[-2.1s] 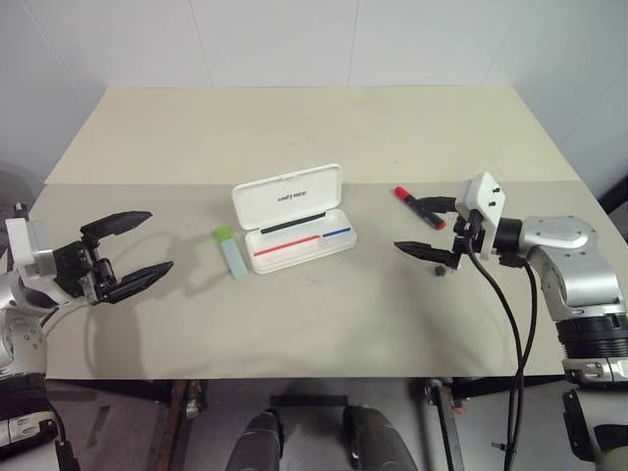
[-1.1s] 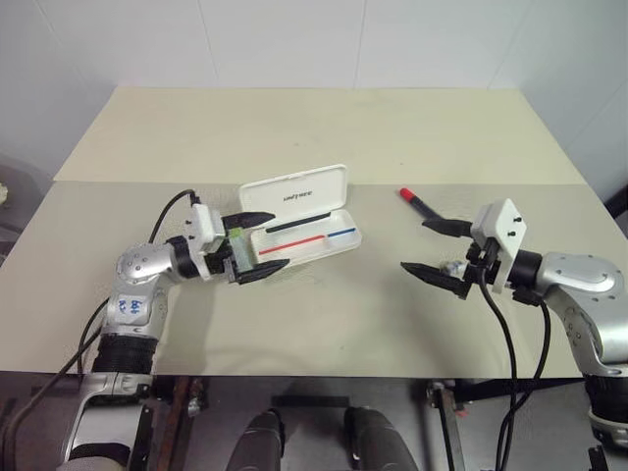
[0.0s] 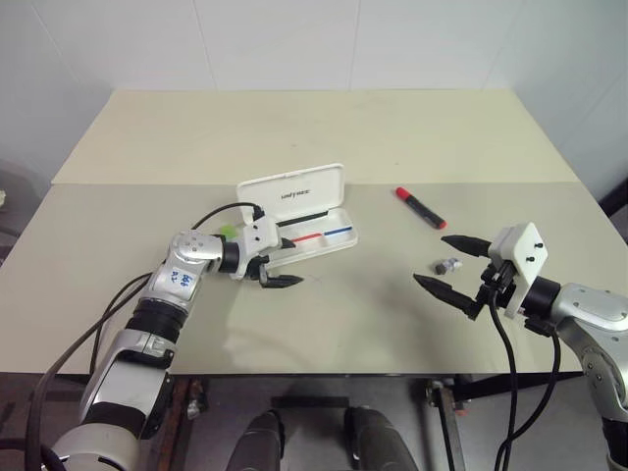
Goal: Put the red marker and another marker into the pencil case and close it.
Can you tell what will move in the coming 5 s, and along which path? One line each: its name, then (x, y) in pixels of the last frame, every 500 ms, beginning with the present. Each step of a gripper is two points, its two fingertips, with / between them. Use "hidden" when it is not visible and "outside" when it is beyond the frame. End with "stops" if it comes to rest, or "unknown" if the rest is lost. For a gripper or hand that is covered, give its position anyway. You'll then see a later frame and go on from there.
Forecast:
white pencil case: (296, 218) (297, 213) (310, 217) (323, 242) (325, 251) (325, 254) (325, 253) (325, 253) (325, 253) (324, 254) (310, 253)
red and black marker: (421, 208) (421, 208) (423, 209) (423, 209) (422, 208) (422, 208) (422, 208) (422, 208) (422, 208) (422, 206) (410, 201)
green highlighter: (234, 251) (235, 249) (236, 250) (237, 250) (235, 249) (235, 249) (235, 249) (234, 249) (233, 249) (233, 250) (221, 252)
left gripper: (296, 245)/(303, 280) (291, 250)/(296, 258) (299, 261)/(303, 270) (312, 283)/(315, 296) (316, 287)/(319, 308) (324, 278)/(330, 324) (299, 245)/(312, 293) (255, 191)/(277, 238) (219, 146)/(244, 190) (211, 136)/(225, 171) (230, 129)/(239, 167)
right gripper: (441, 237)/(413, 275) (442, 235)/(414, 272) (443, 238)/(416, 274) (446, 240)/(419, 277) (446, 239)/(419, 277) (445, 234)/(418, 272) (443, 223)/(416, 260) (441, 208)/(412, 242) (437, 195)/(408, 224) (428, 191)/(399, 206) (425, 200)/(401, 210)

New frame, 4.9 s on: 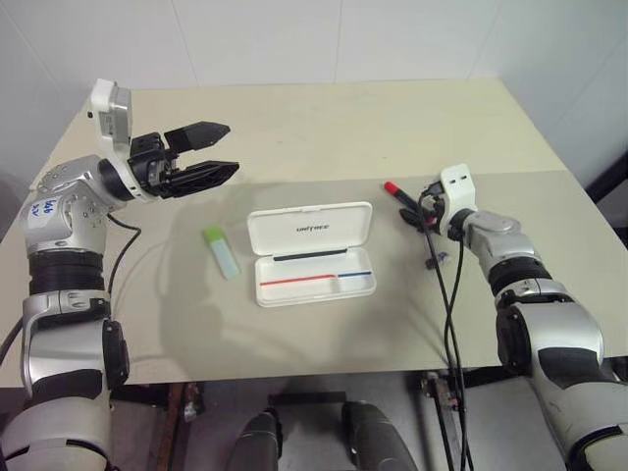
white pencil case: (311, 253) (307, 252) (309, 252) (313, 252) (315, 252) (315, 252) (317, 252) (321, 252) (326, 252) (326, 251) (332, 250)
red and black marker: (409, 202) (412, 199) (377, 212) (320, 246) (296, 257) (308, 256) (312, 258) (317, 260) (321, 260) (321, 260) (326, 259)
green highlighter: (222, 252) (218, 253) (220, 252) (224, 251) (226, 250) (226, 250) (228, 250) (233, 249) (236, 247) (237, 246) (243, 244)
left gripper: (231, 129)/(239, 166) (230, 129)/(239, 170) (225, 153)/(235, 198) (218, 189)/(228, 239) (212, 206)/(224, 259) (207, 210)/(221, 264) (199, 208)/(219, 257) (189, 206)/(223, 242) (186, 223)/(225, 234) (205, 240)/(240, 235) (220, 240)/(252, 240)
right gripper: (425, 199)/(399, 211) (424, 202)/(408, 208) (391, 214)/(382, 221) (337, 240)/(334, 253) (308, 247)/(309, 262) (319, 242)/(322, 264) (328, 235)/(332, 272) (346, 223)/(346, 272) (367, 227)/(363, 278) (373, 225)/(367, 275) (375, 224)/(367, 272)

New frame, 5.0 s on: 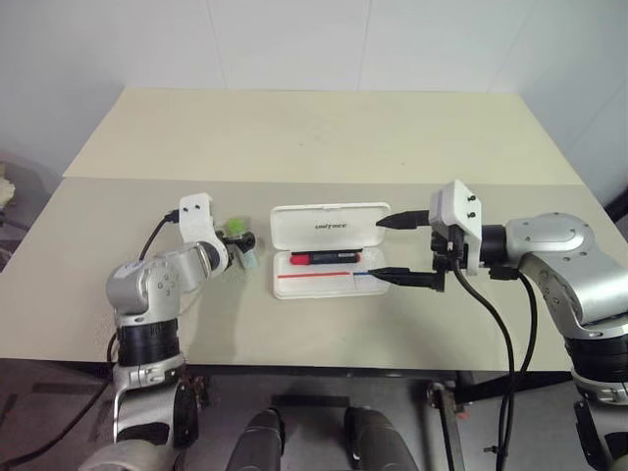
green highlighter: (243, 244) (244, 242) (205, 233) (209, 188) (280, 223) (318, 237) (331, 252) (333, 263) (333, 279) stops
left gripper: (220, 240)/(252, 240) (234, 240)/(252, 241) (196, 230)/(213, 227) (202, 185)/(220, 191) (282, 215)/(292, 230) (319, 229)/(326, 243) (332, 245)/(337, 259) (341, 253)/(341, 269) (341, 253)/(349, 280) (335, 241)/(348, 287) (351, 234)/(364, 279)
right gripper: (375, 224)/(367, 272) (376, 227)/(367, 273) (378, 225)/(369, 271) (385, 225)/(375, 272) (396, 232)/(386, 279) (419, 244)/(409, 292) (436, 247)/(423, 294) (441, 245)/(425, 290) (439, 245)/(423, 290) (438, 243)/(421, 288) (435, 243)/(419, 287)

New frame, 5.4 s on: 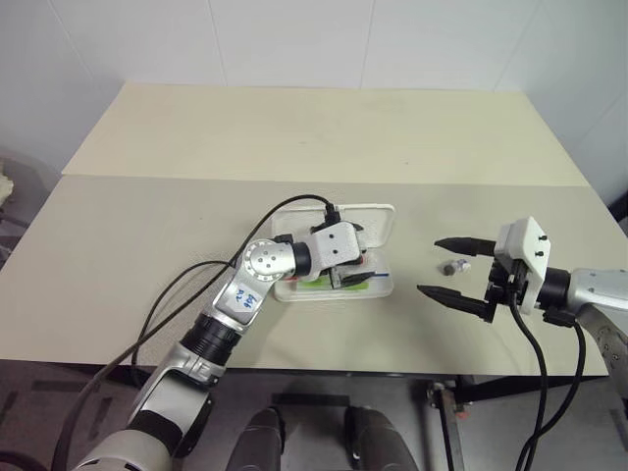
green highlighter: (333, 284) (322, 284) (320, 285) (320, 285) (317, 285) (314, 283) (312, 285) stops
small grey and white eraser: (456, 267) (456, 267) (456, 267) (456, 267) (455, 265) (448, 263) (434, 254) (406, 257) (374, 268) (371, 271) (369, 277)
left gripper: (364, 229)/(376, 273) (345, 228)/(357, 275) (329, 239)/(344, 290) (311, 243)/(323, 298) (298, 247)/(307, 307) (289, 241)/(297, 301) (284, 238)/(292, 298) (279, 235)/(287, 294) (273, 237)/(279, 295) (268, 235)/(273, 294) (266, 233)/(272, 292)
right gripper: (434, 243)/(417, 287) (432, 243)/(415, 287) (446, 244)/(427, 282) (465, 242)/(439, 272) (470, 252)/(440, 274) (458, 254)/(434, 269) (440, 247)/(421, 261) (410, 251)/(394, 265) (378, 261)/(364, 276) (373, 258)/(362, 277) (370, 262)/(358, 281)

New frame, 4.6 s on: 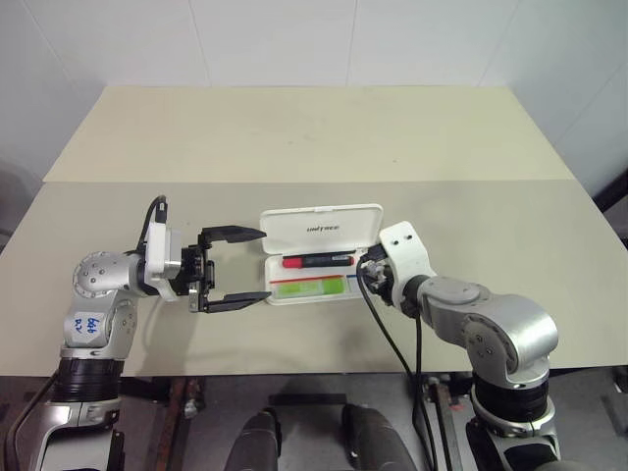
white pencil case: (322, 253) (322, 253) (322, 253) (324, 253) (322, 253) (322, 253) (325, 252) (322, 251) (325, 259) (326, 270) (326, 272)
left gripper: (267, 235)/(272, 293) (266, 233)/(272, 291) (266, 232)/(272, 291) (265, 227)/(273, 287) (250, 200)/(266, 257) (229, 156)/(246, 184) (247, 178)/(251, 182) (278, 189)/(282, 192) (293, 214)/(296, 217) (301, 250)/(303, 253) (305, 262)/(307, 265)
right gripper: (372, 257)/(361, 277) (370, 263)/(357, 282) (369, 259)/(343, 291) (376, 258)/(348, 290) (399, 222)/(373, 263) (438, 212)/(416, 259) (456, 210)/(431, 258) (480, 224)/(460, 273) (501, 235)/(488, 287) (509, 231)/(497, 280) (497, 233)/(491, 287)

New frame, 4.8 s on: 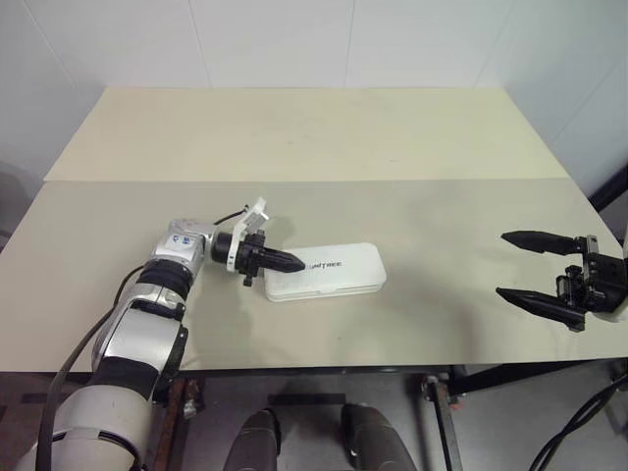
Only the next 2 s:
left gripper: (303, 264)/(305, 267) (309, 260)/(311, 263) (308, 252)/(311, 257) (289, 246)/(292, 269) (261, 247)/(262, 296)
right gripper: (500, 235)/(496, 289) (492, 229)/(484, 282) (482, 220)/(472, 271) (470, 206)/(458, 255) (460, 195)/(447, 244)

